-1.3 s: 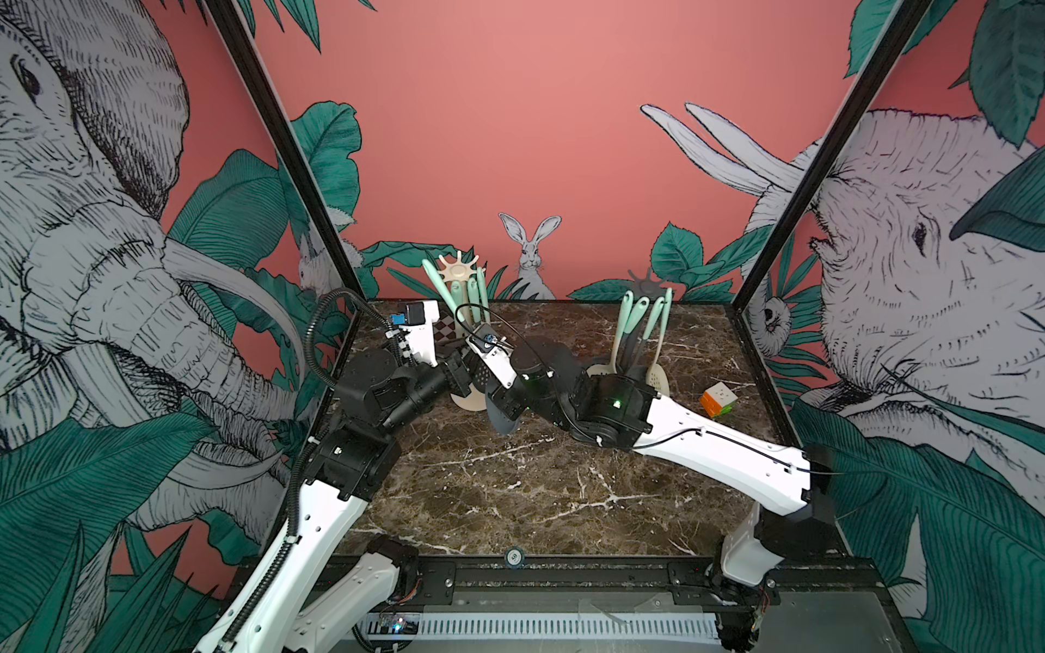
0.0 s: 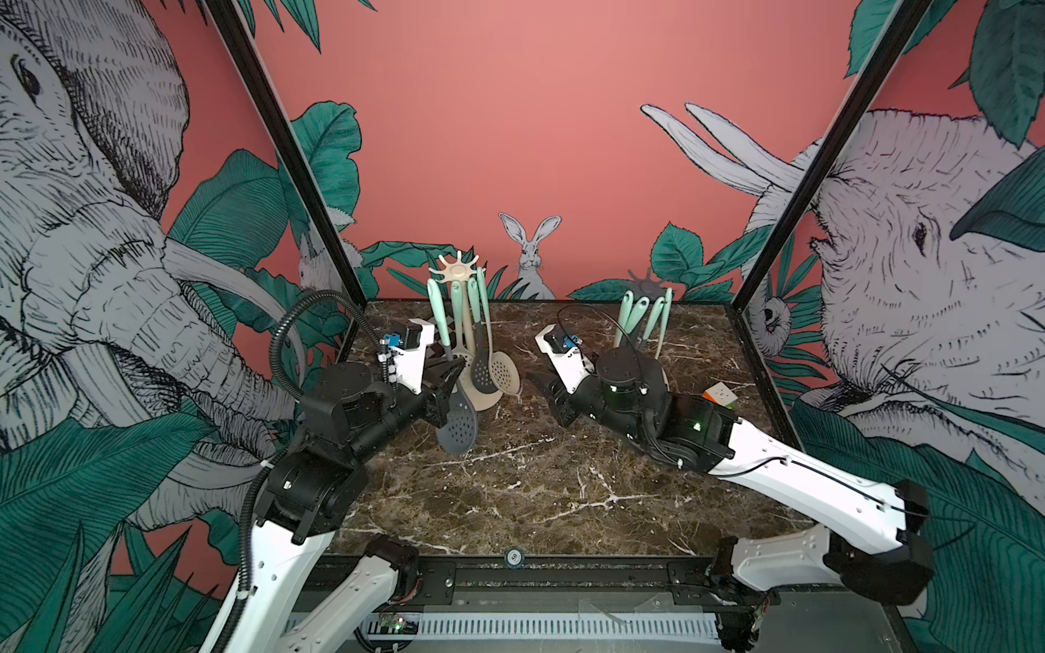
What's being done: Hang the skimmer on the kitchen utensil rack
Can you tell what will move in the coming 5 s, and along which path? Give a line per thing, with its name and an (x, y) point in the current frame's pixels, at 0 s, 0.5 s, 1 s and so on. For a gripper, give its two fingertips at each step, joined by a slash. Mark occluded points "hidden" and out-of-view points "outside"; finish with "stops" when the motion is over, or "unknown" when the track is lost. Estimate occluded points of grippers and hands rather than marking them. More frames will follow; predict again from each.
grey skimmer with mint handle: (451, 377) (440, 369) (429, 361) stops
robot's left gripper: (461, 359)/(466, 361) (449, 358)/(453, 360) (438, 345)/(441, 347) stops
robot's right gripper: (528, 373)/(539, 363) (556, 377)/(567, 369) (562, 374)/(572, 367) stops

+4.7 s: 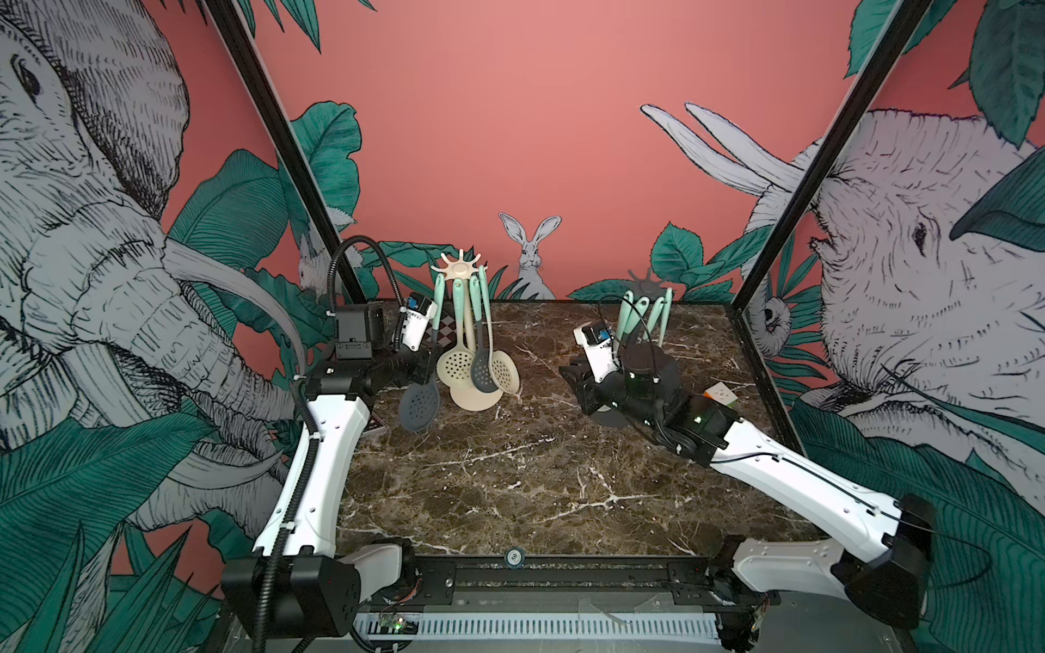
grey skimmer with mint handle: (426, 359) (427, 359) (440, 353) (455, 348) stops
robot's left gripper: (439, 348)/(443, 350) (438, 350)/(442, 352) (441, 348)/(446, 350) (416, 352)/(445, 363) (378, 369)/(418, 370) (354, 389)/(399, 379) (386, 397)/(426, 392) (397, 387)/(436, 386) stops
robot's right gripper: (560, 368)/(568, 363) (558, 368)/(566, 364) (558, 368)/(566, 364) (556, 370)/(565, 366) (567, 366)/(578, 359) (640, 365)/(658, 355) (687, 367)/(716, 365) (692, 385)/(724, 387) (704, 400)/(732, 405) (694, 399)/(719, 402) (684, 390)/(711, 393)

